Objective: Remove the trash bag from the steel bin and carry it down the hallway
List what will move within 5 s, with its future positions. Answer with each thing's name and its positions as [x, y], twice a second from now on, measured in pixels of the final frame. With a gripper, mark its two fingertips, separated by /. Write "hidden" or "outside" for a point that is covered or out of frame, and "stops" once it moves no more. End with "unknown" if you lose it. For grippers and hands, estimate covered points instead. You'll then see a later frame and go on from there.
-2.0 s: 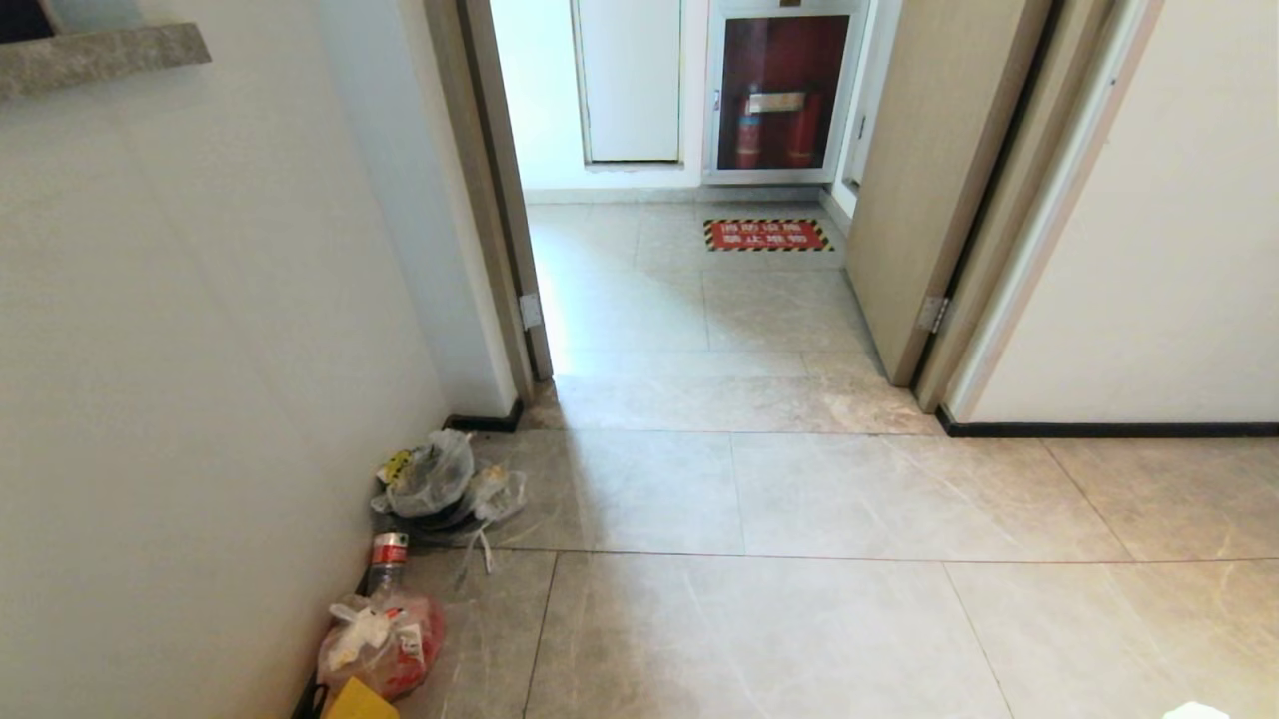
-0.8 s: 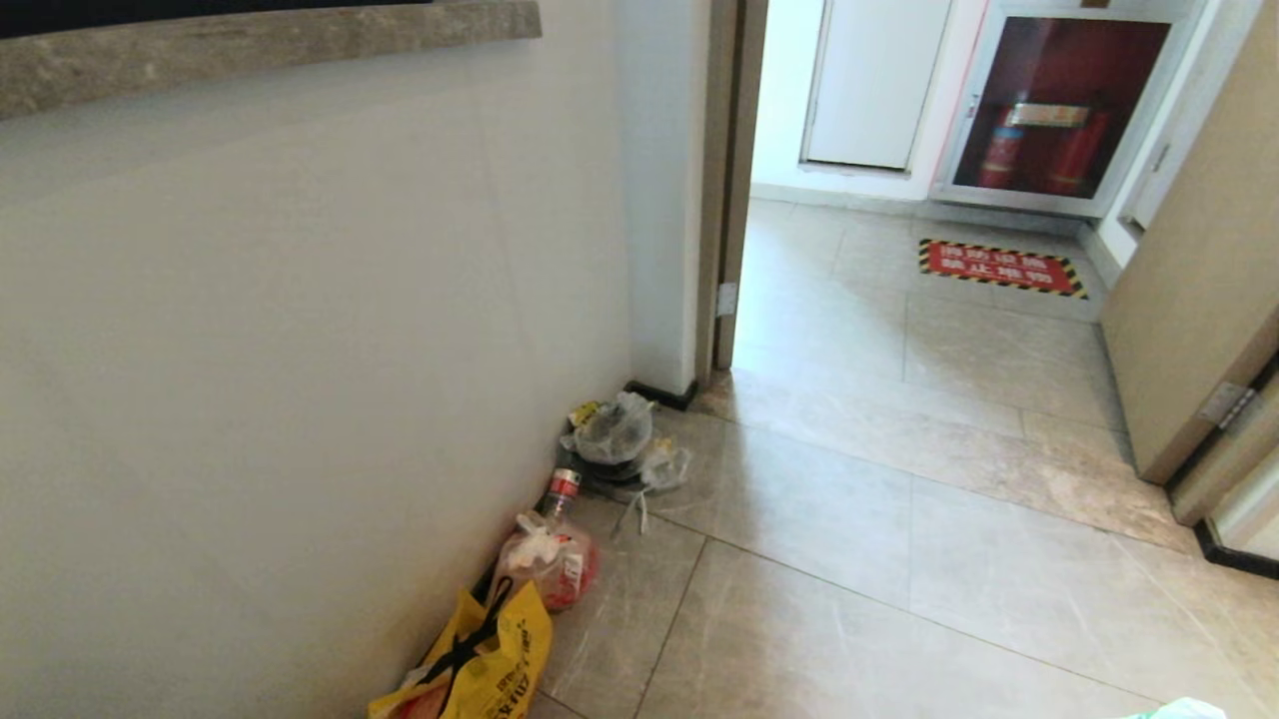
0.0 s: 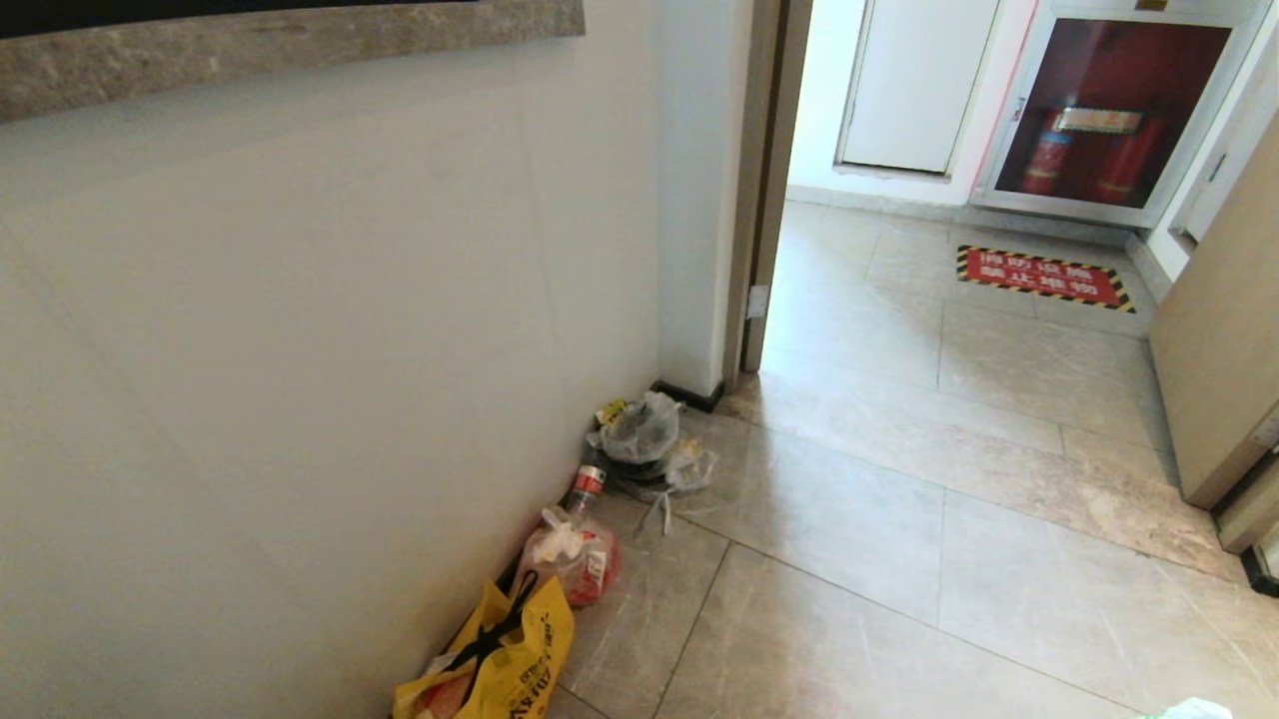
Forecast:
white plastic trash bag: [1195, 709] [1190, 709] [1174, 709] [1200, 709] [1195, 709] [1191, 709] [1202, 710] [1240, 713] [1220, 715] [1194, 713] [1125, 708]

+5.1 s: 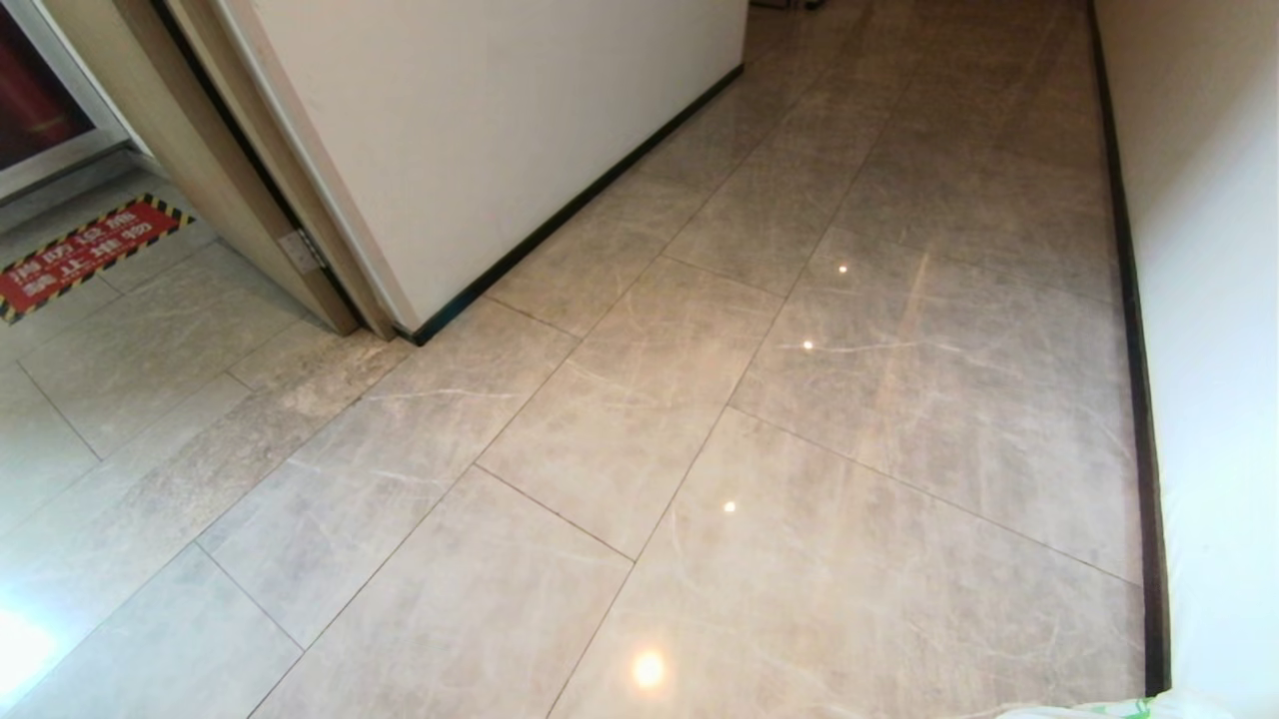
white plastic trash bag: [1115, 707] [1100, 698] [1110, 684] [1122, 670] [1119, 631] [1033, 559] [953, 540] [914, 571] [911, 573] [915, 564] [874, 569]
robot's right gripper: outside outside outside outside outside [1102, 491]/[1105, 491] [987, 511]/[989, 511] [907, 530]/[908, 530] [888, 542]/[914, 535] [919, 540]/[984, 522] [1003, 566]/[1102, 541]

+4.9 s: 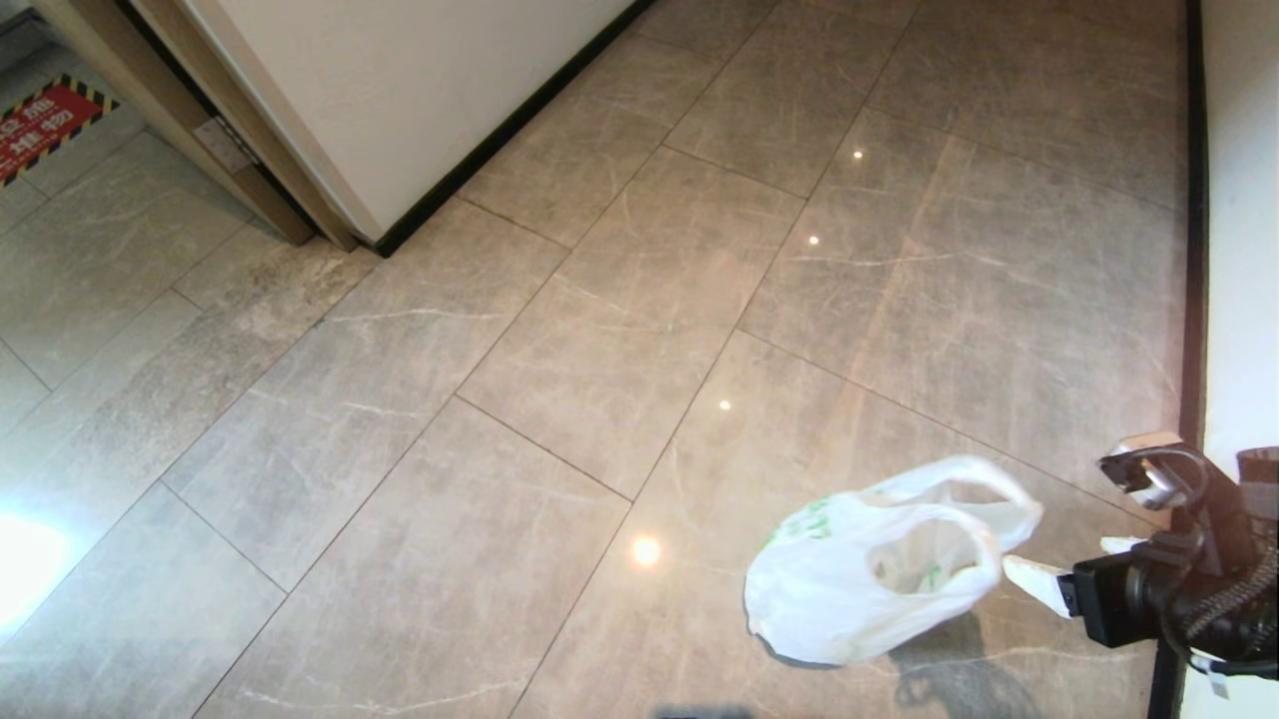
white plastic trash bag: [879, 565] [845, 591] [845, 591] [845, 591] [845, 591] [844, 593] [838, 603] [830, 621] [825, 638] [824, 648] [823, 657]
robot's right gripper: [991, 564]/[1085, 539] [1133, 617]/[1200, 603] [1265, 717]/[1269, 716] outside outside stops

